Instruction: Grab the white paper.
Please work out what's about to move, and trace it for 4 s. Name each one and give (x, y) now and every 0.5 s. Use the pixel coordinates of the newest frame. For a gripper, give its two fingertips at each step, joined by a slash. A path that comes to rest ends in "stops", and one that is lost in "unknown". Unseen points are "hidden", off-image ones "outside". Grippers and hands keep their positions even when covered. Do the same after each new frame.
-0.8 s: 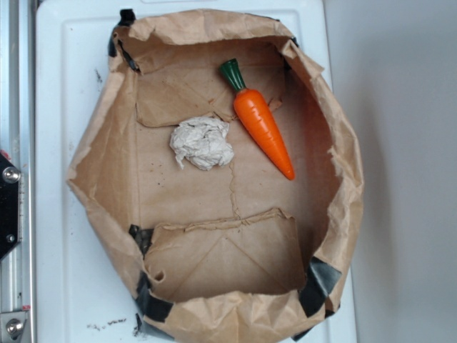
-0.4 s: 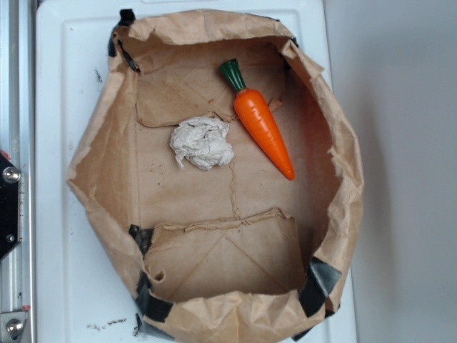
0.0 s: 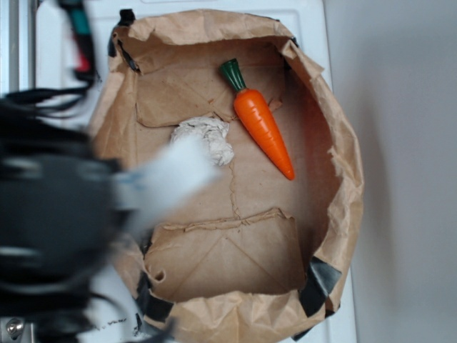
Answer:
crumpled white paper: (202, 143) (202, 143) (202, 143) (202, 143) (202, 143) (198, 143) (178, 143) (158, 144) (142, 144)
black robot gripper: outside (213, 218)/(199, 129) (216, 218)/(201, 131) (221, 208)/(207, 126) (207, 173)/(194, 100) (217, 162)/(205, 104) (194, 163)/(184, 116) (170, 163)/(163, 127) (156, 164)/(150, 129)

